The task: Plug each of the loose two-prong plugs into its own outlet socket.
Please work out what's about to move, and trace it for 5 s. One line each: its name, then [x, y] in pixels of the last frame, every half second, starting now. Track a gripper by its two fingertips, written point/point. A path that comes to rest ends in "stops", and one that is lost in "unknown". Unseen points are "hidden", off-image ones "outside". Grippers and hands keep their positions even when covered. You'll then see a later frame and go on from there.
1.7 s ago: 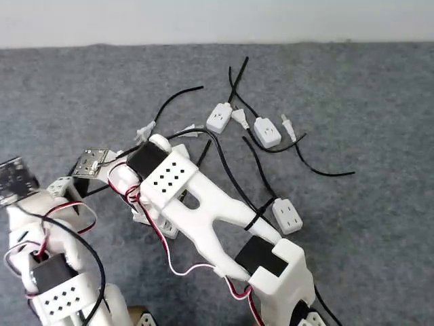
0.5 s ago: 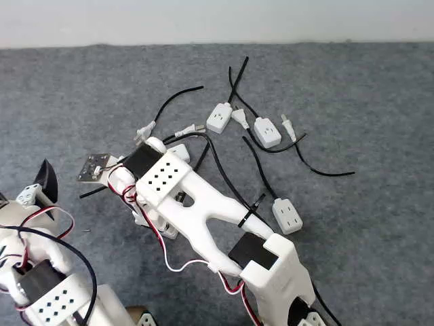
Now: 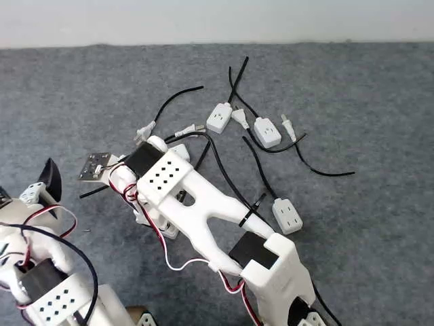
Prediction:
left gripper: [1, 185]/[50, 158] [1, 185]/[50, 158] [1, 185]/[50, 158] [1, 185]/[50, 158] [1, 185]/[50, 158] [1, 185]/[50, 158] [1, 184]/[49, 157] [1, 184]/[49, 156] [2, 183]/[52, 156] [27, 166]/[81, 149] [51, 155]/[110, 147]
right gripper: [157, 220]/[174, 204] [157, 220]/[174, 204] [158, 221]/[174, 205] [158, 221]/[174, 205] [157, 220]/[173, 204] [156, 219]/[172, 204] [156, 220]/[174, 204] [156, 220]/[175, 204] [147, 211]/[178, 190] [172, 169]/[207, 146] [203, 141]/[242, 116]

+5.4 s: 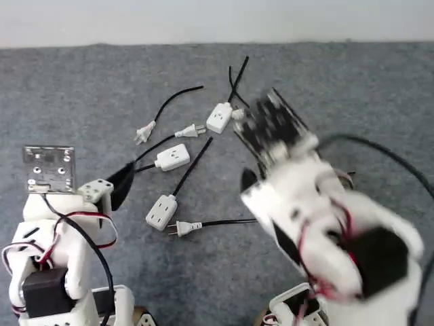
left gripper: [71, 159]/[135, 161] [84, 182]/[143, 192] [95, 196]/[149, 201] [101, 203]/[153, 208] [104, 207]/[155, 212] [107, 210]/[156, 216] [110, 213]/[157, 219] [110, 213]/[157, 219] [110, 213]/[157, 219] [110, 213]/[157, 219] [110, 213]/[134, 214]
right gripper: [247, 169]/[290, 133] [263, 207]/[309, 179] [278, 204]/[327, 184] [275, 212]/[319, 195] [272, 220]/[313, 206] [271, 221]/[311, 208] stops

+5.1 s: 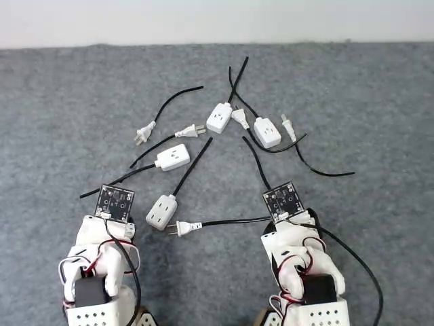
left gripper: [110, 213]/[129, 213] [110, 213]/[116, 213] [110, 213]/[144, 215] [110, 213]/[154, 218] [110, 213]/[153, 218] [110, 213]/[134, 215] [110, 213]/[116, 213] stops

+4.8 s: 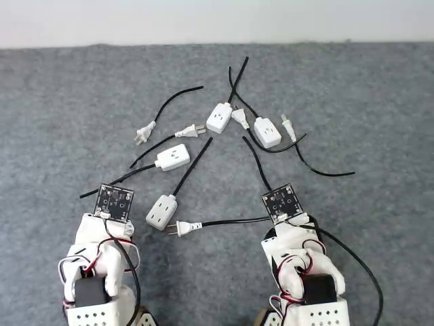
left gripper: [109, 211]/[114, 211] [109, 212]/[114, 212] [110, 213]/[115, 213] [111, 214]/[115, 214] [102, 215]/[107, 215] [100, 213]/[106, 213] [91, 206]/[128, 206] [79, 196]/[126, 196] [79, 190]/[131, 192] [86, 177]/[135, 183] [93, 173]/[141, 178]
right gripper: [272, 228]/[308, 215] [272, 228]/[305, 216] [272, 228]/[297, 217] [272, 228]/[293, 219] [272, 228]/[293, 219] [272, 226]/[296, 217] [271, 223]/[303, 211] [277, 202]/[318, 195] [282, 192]/[322, 184] [271, 188]/[311, 177] [247, 185]/[286, 169]

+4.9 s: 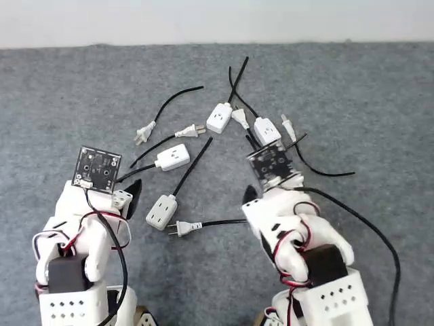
left gripper: [94, 173]/[141, 179] [93, 172]/[141, 177] [93, 172]/[141, 177] [103, 175]/[151, 183] [109, 176]/[157, 187] [109, 176]/[157, 186] [95, 176]/[144, 183] [51, 182]/[99, 175] [29, 174]/[83, 161] [35, 159]/[96, 147] [45, 165]/[106, 152]
right gripper: [250, 185]/[288, 170] [237, 181]/[276, 163] [243, 185]/[281, 170] [243, 190]/[279, 173] [243, 193]/[278, 175] stops

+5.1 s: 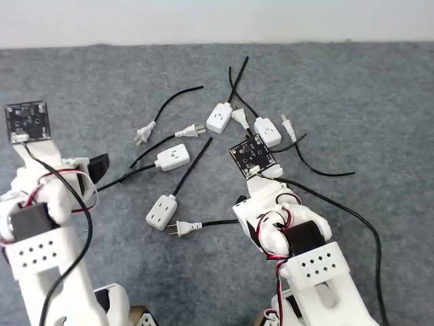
left gripper: [47, 167]/[108, 153] [48, 169]/[107, 155] [49, 170]/[107, 156] [45, 171]/[102, 157] [42, 173]/[99, 158] stops
right gripper: [242, 196]/[277, 178] [224, 201]/[257, 180] [210, 216]/[236, 191] [199, 242]/[211, 214] [197, 249]/[201, 220] [196, 246]/[197, 217] [194, 242]/[194, 214] [193, 241]/[192, 214] [192, 240]/[190, 216] stops

